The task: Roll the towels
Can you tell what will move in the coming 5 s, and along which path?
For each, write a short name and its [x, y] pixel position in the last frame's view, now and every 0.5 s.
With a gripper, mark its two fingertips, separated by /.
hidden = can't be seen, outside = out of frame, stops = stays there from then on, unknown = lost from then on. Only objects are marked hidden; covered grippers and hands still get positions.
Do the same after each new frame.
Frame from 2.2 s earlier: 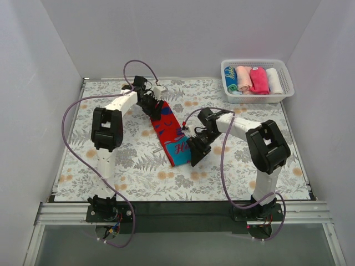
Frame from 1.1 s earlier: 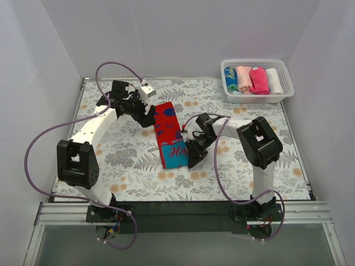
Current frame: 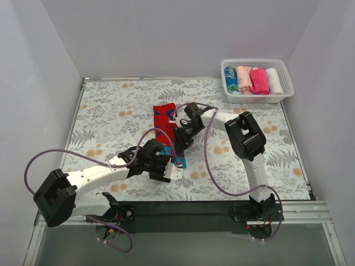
red and blue towel: [169, 137] [169, 137] [171, 147] [171, 146] [172, 145] [170, 144] stops
robot's left gripper: [168, 164]/[166, 175] [168, 169]/[168, 172] [171, 178]/[171, 180] [172, 173]/[172, 174] [171, 161]/[171, 163] [167, 155]/[167, 157] [166, 157]/[166, 158] [166, 157]/[166, 158] [159, 149]/[160, 155] [165, 149]/[164, 164] [170, 161]/[168, 173]
robot's right gripper: [175, 154]/[177, 153] [175, 155]/[177, 154] [179, 166]/[182, 164] [179, 151]/[182, 148] [177, 157]/[180, 155] [177, 157]/[180, 154] [180, 148]/[183, 144] [180, 155]/[183, 152] [182, 159]/[183, 158] stops

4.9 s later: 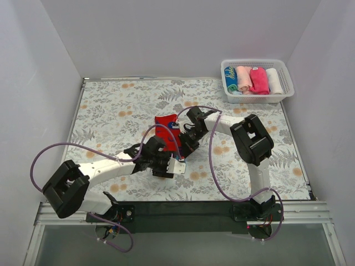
red and blue towel: [170, 143] [170, 143] [173, 151] [172, 155] [172, 155] [172, 155] [171, 155] [172, 155] stops
robot's left gripper: [170, 160]/[168, 172] [172, 164]/[171, 168] [173, 175]/[172, 177] [172, 178]/[172, 179] [172, 178]/[172, 179] [172, 178]/[172, 178] [171, 177]/[172, 177] [161, 154]/[162, 157] [135, 129]/[142, 146] [150, 150]/[151, 171] [169, 172]/[164, 184]
robot's right gripper: [182, 159]/[182, 159] [182, 159]/[182, 159] [197, 146]/[202, 142] [214, 115]/[229, 103] [193, 163]/[194, 147] [179, 182]/[178, 170] [175, 178]/[175, 174] [176, 176]/[176, 175] [175, 177]/[175, 176] stops

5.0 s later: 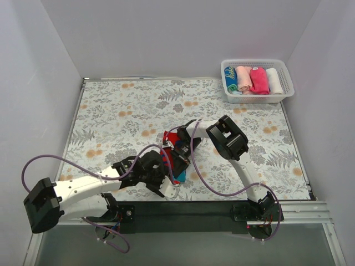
robot's left gripper: [169, 172]/[164, 184] [171, 174]/[168, 181] [172, 170]/[167, 183] [171, 176]/[170, 180] [172, 177]/[171, 180] [172, 176]/[171, 178] [170, 174]/[170, 174] [170, 173]/[170, 174] [164, 157]/[165, 160] [141, 139]/[144, 151] [155, 164]/[151, 181]
robot's right gripper: [175, 178]/[175, 179] [175, 178]/[176, 178] [175, 178]/[176, 178] [176, 178]/[177, 178] [192, 149]/[195, 148] [202, 149]/[205, 143] [185, 170]/[186, 158] [177, 178]/[177, 168] [177, 175]/[177, 174] [178, 180]/[178, 179] [176, 179]/[176, 178]

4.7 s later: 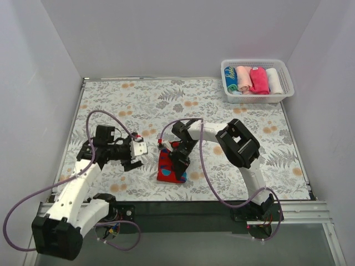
robot's left gripper: [141, 147]/[144, 164] [163, 168]/[158, 182] [171, 171]/[168, 179] [168, 175]/[166, 180] [168, 176]/[167, 181] [169, 175]/[169, 177] [168, 173]/[169, 174] [167, 171]/[168, 171] [153, 137]/[154, 142] [150, 146]/[150, 163] [171, 168]/[166, 181]
robot's right gripper: [177, 179]/[177, 178] [176, 178]/[176, 178] [176, 178]/[177, 178] [175, 171]/[179, 173] [194, 144]/[199, 141] [200, 152]/[203, 143] [178, 175]/[178, 159] [176, 171]/[176, 169] [178, 175]/[178, 174] [177, 176]/[177, 176] [177, 177]/[177, 177]

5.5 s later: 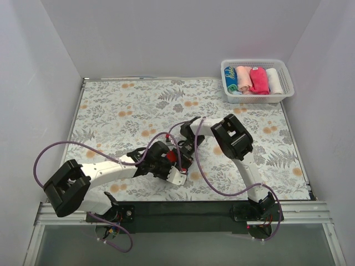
red and blue towel: [172, 164] [173, 165] [174, 165] [174, 165] [171, 163] [169, 167] [168, 168] [167, 170] [166, 173] stops
robot's left gripper: [172, 171]/[171, 174] [174, 173]/[173, 176] [173, 168]/[173, 170] [173, 167]/[172, 168] [171, 163]/[170, 166] [162, 145]/[162, 149] [159, 157]/[159, 158] [158, 160]/[159, 160] [156, 156]/[158, 157] [143, 130]/[147, 138] [155, 161]/[152, 176]
robot's right gripper: [179, 176]/[180, 176] [194, 152]/[198, 147] [196, 155]/[199, 145] [181, 175]/[181, 160] [181, 168]/[181, 166] [180, 173]/[179, 170] [179, 173]/[179, 170] [174, 176]/[174, 174] [174, 180]/[173, 178] [174, 181]/[174, 181] [175, 181]/[175, 181]

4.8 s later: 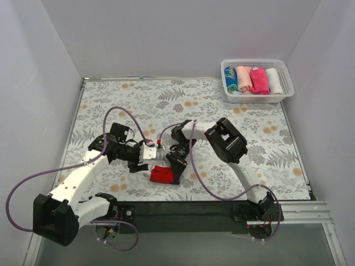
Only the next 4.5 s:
red and blue towel: [166, 175] [166, 175] [168, 173] [169, 173] [169, 173] [168, 172] [171, 170] [176, 167] [201, 141] [255, 78]
robot's left gripper: [149, 154]/[149, 168] [166, 168]/[161, 183] [168, 174]/[166, 179] [169, 173]/[168, 176] [169, 172]/[169, 173] [168, 170]/[168, 170] [167, 168]/[167, 168] [166, 164]/[165, 165] [149, 114]/[153, 124] [149, 89]/[156, 102]
robot's right gripper: [175, 182]/[175, 181] [175, 181]/[175, 181] [177, 178]/[178, 179] [200, 158]/[204, 148] [187, 166]/[188, 151] [172, 173]/[173, 158] [173, 174]/[173, 165] [173, 170]/[173, 167] [198, 152]/[199, 150] [256, 80]/[259, 79]

